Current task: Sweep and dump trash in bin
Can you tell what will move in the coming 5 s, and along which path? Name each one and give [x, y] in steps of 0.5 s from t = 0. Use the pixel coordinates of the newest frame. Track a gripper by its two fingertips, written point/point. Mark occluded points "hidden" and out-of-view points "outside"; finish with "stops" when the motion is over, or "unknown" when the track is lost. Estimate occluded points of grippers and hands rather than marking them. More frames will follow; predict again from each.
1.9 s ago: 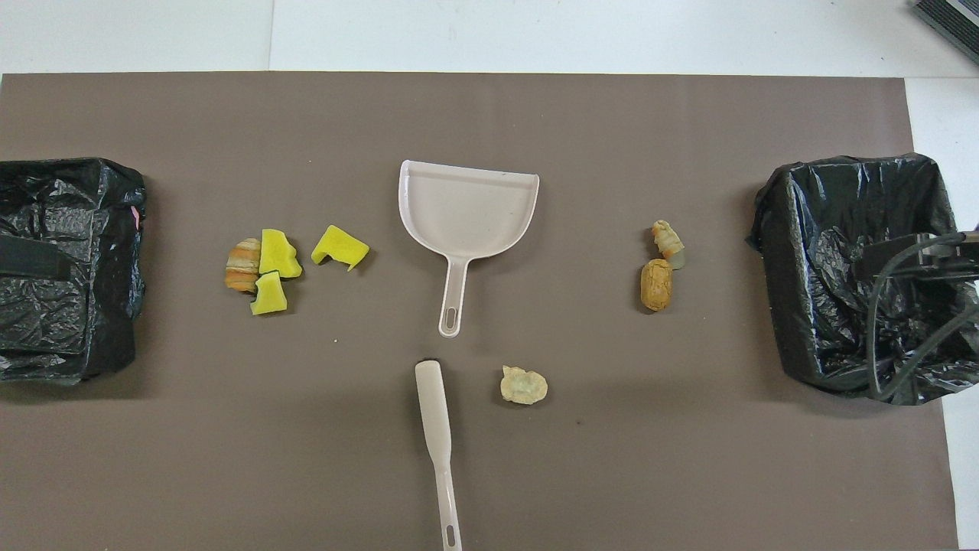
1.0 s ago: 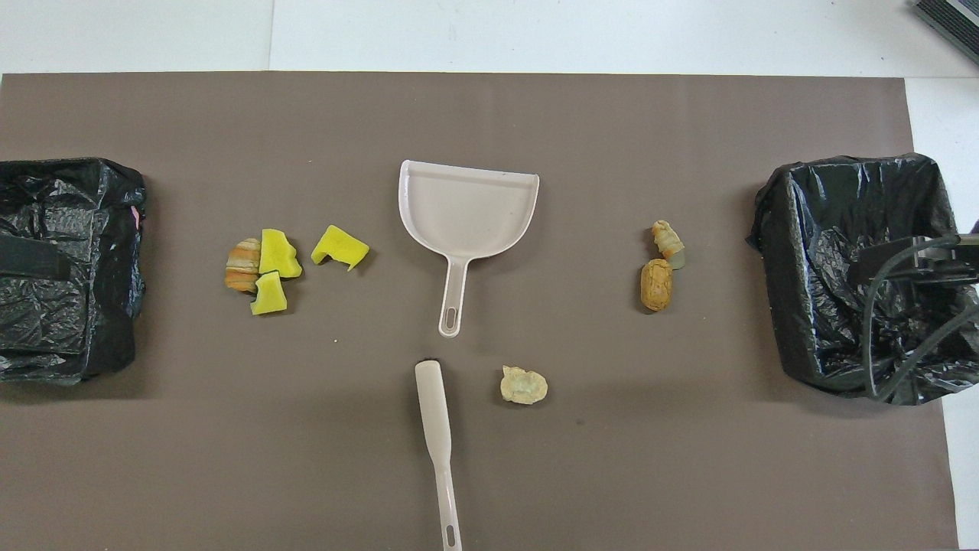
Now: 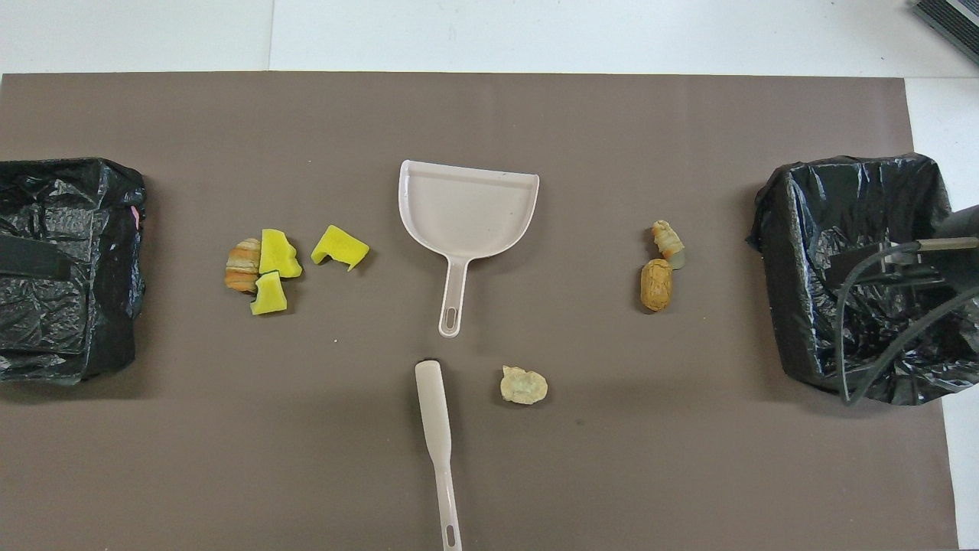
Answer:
beige hand brush: [439, 451] [439, 451] [439, 451] [439, 451] [439, 451] [439, 451] [431, 449] [376, 425] [252, 353] [166, 277] [169, 245]
robot's left gripper: [57, 268]/outside [82, 271]/outside [245, 363]/[158, 361] [392, 435]/[317, 437] [459, 461]/[397, 466] [472, 482]/[414, 485] [442, 481]/[424, 483] [395, 463]/[378, 463] [248, 400]/[228, 400] [165, 304]/[147, 306] [174, 276]/[157, 278]
robot's right gripper: [915, 278]/[832, 278] [810, 253]/[734, 257] [766, 246]/[694, 251] [754, 253]/[683, 257] [738, 261]/[668, 266] [734, 263]/[665, 268] [732, 265]/[664, 270] [730, 261]/[662, 266] [627, 259]/[561, 254] [505, 291]/[444, 285] [483, 296]/[427, 291]

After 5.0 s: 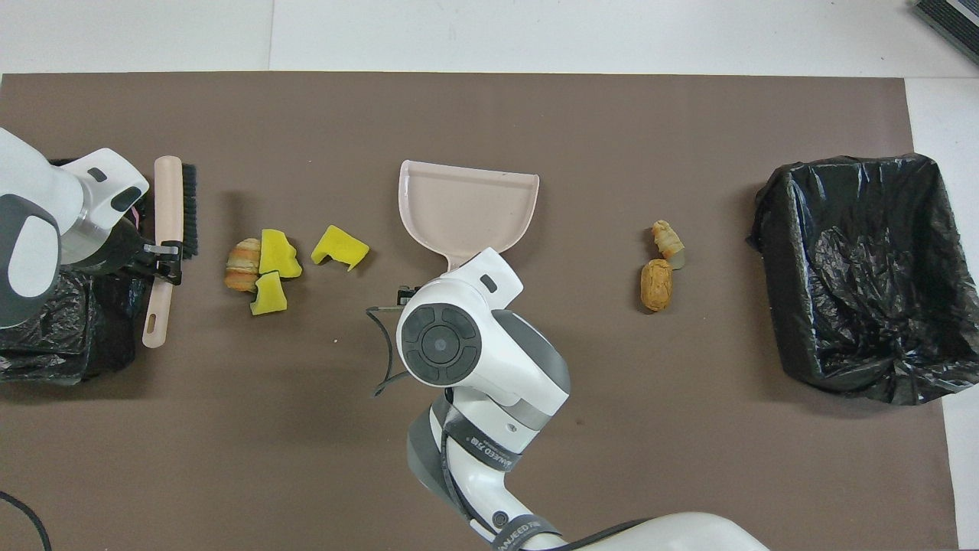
beige dustpan: [467, 223] [467, 223] [459, 217] [472, 180] [507, 212] [520, 248] [503, 267] [476, 270] [454, 274] [452, 274] [440, 274]
beige hand brush: [168, 245] [173, 248] [168, 251] [147, 254] [163, 278] [191, 293] [251, 297] [247, 284] [246, 290] [342, 303] [355, 299]
yellow sponge piece: [278, 253] [278, 253] [278, 253] [278, 253] [278, 253] [278, 253] [315, 244] [339, 246] [351, 251] [399, 257] [412, 258]
yellow sponge piece: [340, 246] [340, 246] [340, 246] [340, 246] [340, 246] [340, 246] [364, 236] [377, 235] [379, 236] [411, 240] [421, 237]
yellow sponge piece: [269, 294] [269, 294] [269, 294] [269, 294] [269, 294] [269, 294] [308, 295] [326, 298] [334, 301] [376, 308] [420, 309]
striped croissant chunk: [243, 265] [243, 265] [243, 265] [243, 265] [243, 265] [243, 265] [287, 262] [309, 261] [320, 263] [375, 265] [385, 264]
robot's left gripper: [174, 276]/[157, 278] [176, 280]/[159, 280] [172, 281]/[155, 282] [152, 284]/[135, 286] [170, 307]/[153, 310] [198, 320]/[182, 323] [261, 322]/[245, 325] [289, 310]/[274, 313] [260, 316]/[245, 320] [354, 330]/[339, 332] [384, 331]/[368, 332]
robot's right gripper: [483, 297]/[426, 292] [480, 295]/[438, 293] [468, 288]/[449, 289] [507, 252]/[488, 258] [581, 252]/[567, 268] [602, 249]/[598, 268] [581, 257]/[581, 276] [553, 255]/[553, 274] [536, 259]/[537, 278] [534, 260]/[534, 279] [522, 264]/[522, 283]

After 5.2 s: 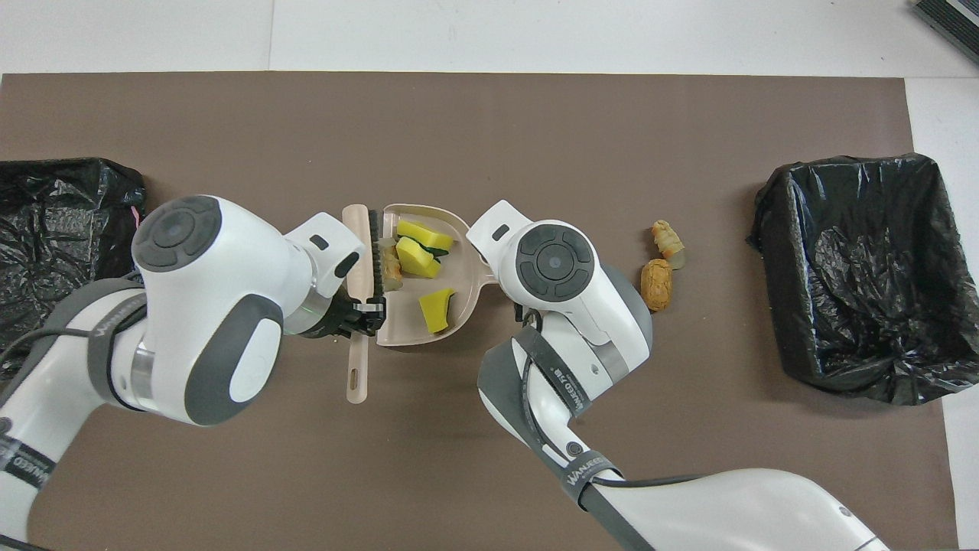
beige dustpan: [436, 274] [436, 274] [440, 263] [442, 256] [460, 238] [514, 216] [606, 210] [727, 211] [847, 234] [939, 259] [975, 266]
beige hand brush: [359, 297] [299, 282] [373, 319] [369, 322] [322, 315] [349, 353] [413, 396] [441, 416] stops
yellow sponge piece: [418, 259] [418, 259] [434, 250] [449, 246] [471, 230] [529, 208] [615, 201] [735, 201] [856, 223] [940, 249] [947, 259]
yellow sponge piece: [425, 236] [425, 236] [430, 225] [435, 222] [456, 202] [512, 180] [596, 172] [713, 171] [830, 194] [915, 219] [925, 228]
yellow sponge piece: [436, 309] [436, 309] [431, 300] [441, 295] [461, 279] [518, 262] [608, 256] [727, 257] [848, 279] [936, 303] [960, 311]
striped croissant chunk: [389, 263] [389, 263] [407, 262] [418, 259] [436, 238] [491, 218] [576, 212] [694, 212] [812, 235] [897, 260] [904, 269]
robot's left gripper: [370, 327]/[354, 329] [307, 313]/[291, 315] [377, 351]/[362, 350] [371, 356]/[355, 355] [319, 347]/[300, 348] [354, 390]/[335, 390] [434, 428]/[417, 429] [451, 444]/[436, 445] [451, 441]/[435, 442] [449, 441]/[431, 442] [463, 423]/[405, 429]
robot's right gripper: [520, 264]/[519, 283] [520, 264]/[520, 283] [518, 261]/[517, 279] [521, 257]/[519, 275] [545, 240]/[542, 259] [612, 217]/[610, 238] [717, 197]/[716, 218] [847, 196]/[847, 218] [971, 217]/[973, 240] outside outside

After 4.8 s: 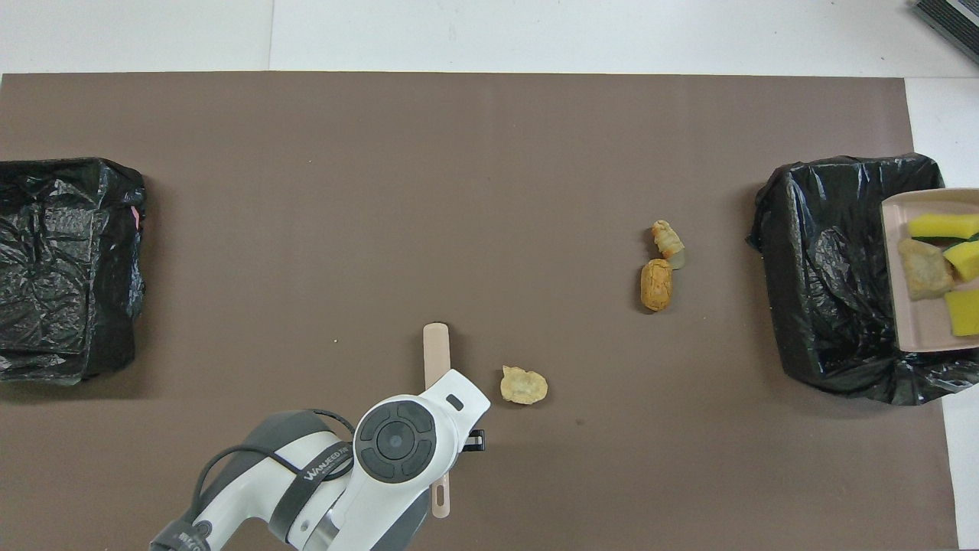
beige dustpan: [973, 268] [977, 264] [977, 255] [977, 249] [922, 247] [814, 239] [709, 205] [603, 180] [497, 190] [443, 195] [434, 196]
yellow sponge piece: [967, 259] [925, 260] [900, 259] [905, 268] hidden [906, 269] hidden [906, 269] stops
yellow sponge piece: [944, 228] [906, 228] [883, 228] [886, 233] hidden [887, 234] hidden [887, 234] stops
yellow sponge piece: [965, 312] [954, 309] [950, 302] [936, 322] stops
striped croissant chunk: [924, 269] [882, 268] [858, 268] [858, 268] hidden [858, 268] hidden [858, 268] stops
robot's left gripper: [459, 440]/[419, 442] [438, 376]/[378, 387] [331, 309]/[265, 322] [232, 299]/[166, 303] [162, 294]/[86, 297] [86, 294]/outside [94, 290]/outside [102, 284]/[10, 286] [101, 284]/[8, 286] [88, 270]/outside [92, 270]/outside
robot's right gripper: outside outside outside outside outside [940, 222]/[940, 247] [789, 241]/[777, 260] [659, 249]/[640, 259] [525, 262]/[505, 265] [451, 259]/[432, 259] [455, 256]/[405, 257]

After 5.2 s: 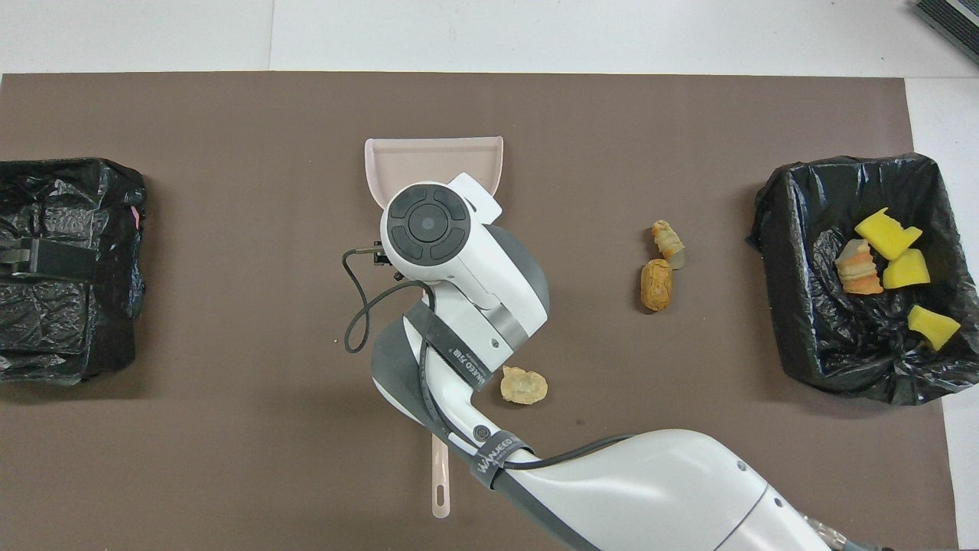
beige hand brush: [439, 416] [439, 416] [439, 416] [439, 416] [439, 416] [446, 415] [465, 395] [564, 331] [678, 279] [720, 276] [672, 301]
small brown bread roll: [656, 285] [656, 285] [656, 285] [656, 285] [656, 285] [656, 285] [656, 285] [656, 285] [656, 285] [649, 287] [630, 294]
small tan pastry piece: [668, 243] [668, 243] [668, 243] [668, 243] [668, 243] [668, 243] [668, 243] [668, 243] [668, 243] [659, 244] [632, 247]
robot's left gripper: [94, 273]/[2, 276] [92, 276]/outside [90, 276]/outside [90, 276]/outside [91, 276]/outside [126, 233]/[36, 233] [270, 179]/[196, 174] [403, 179]/[341, 179] [457, 247]/[401, 241] [455, 261]/[406, 257] [430, 256]/[411, 252]
robot's right gripper: [460, 259]/[401, 259] [469, 321]/[406, 321] [476, 420]/[414, 418] [470, 458]/[416, 458] [467, 458]/[424, 458] [453, 457]/[437, 457] [470, 439]/[452, 438] [577, 375]/[559, 375] [717, 316]/[700, 318] [746, 320]/[730, 323] [694, 341]/[678, 343]

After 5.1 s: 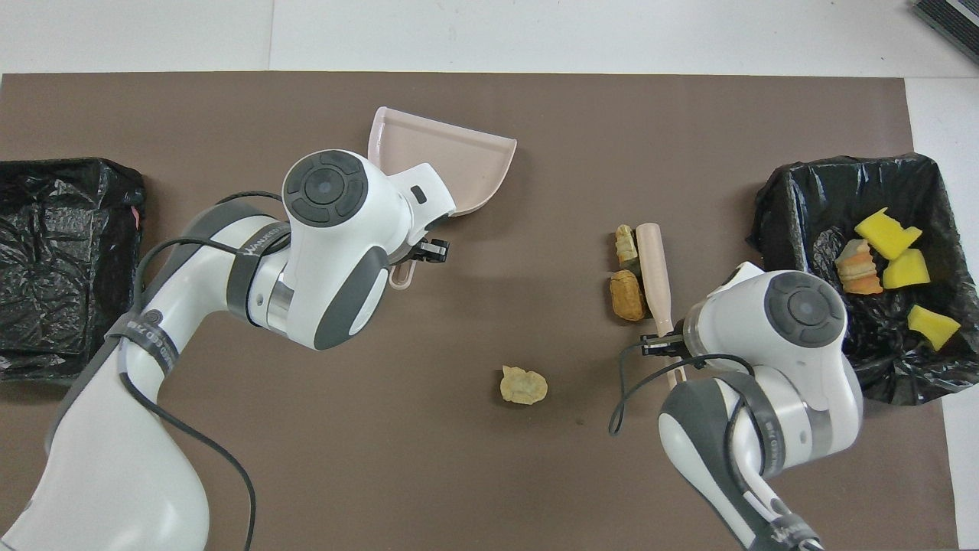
beige dustpan: [436, 175] [368, 178] [325, 258] [345, 309] [354, 319] [356, 320] [363, 321] [365, 320] [365, 316] [369, 309] [372, 306]
beige hand brush: [661, 306] [606, 324] [545, 346] [547, 344] [563, 382] [556, 436] [508, 422] [462, 395] [444, 370] [503, 324] [516, 305]
small brown bread roll: [626, 295] [570, 308] [513, 337] [497, 341] [496, 341] [494, 342] [480, 340] [438, 314] [404, 288] [404, 279] [404, 275]
small tan pastry piece: [626, 248] [574, 263] [508, 284] [484, 290] [483, 291] [483, 291] [483, 291] [467, 276] [454, 262] stops
pale pastry piece: [523, 386] [523, 386] [523, 386] [523, 386] [523, 386] [519, 384] [490, 376] [439, 363] [405, 349] [412, 339] [415, 335]
robot's left gripper: [420, 252]/[400, 247] [303, 250]/[287, 237] [223, 298]/[217, 278] [250, 343]/[247, 323] [258, 347]/[256, 327] [260, 348]/[257, 328] [267, 350]/[265, 330] [272, 351]/[269, 332] [277, 353]/[272, 334] [282, 354]/[276, 336] [287, 359]/[279, 341]
robot's right gripper: [675, 347]/[659, 348] [618, 367]/[602, 368] [557, 390]/[542, 392] [554, 387]/[538, 387] [570, 423]/[553, 422] [557, 493]/[541, 488] [503, 469]/[487, 463] [439, 421]/[423, 417] [438, 423]/[421, 421] [531, 359]/[514, 361] [522, 343]/[507, 349]

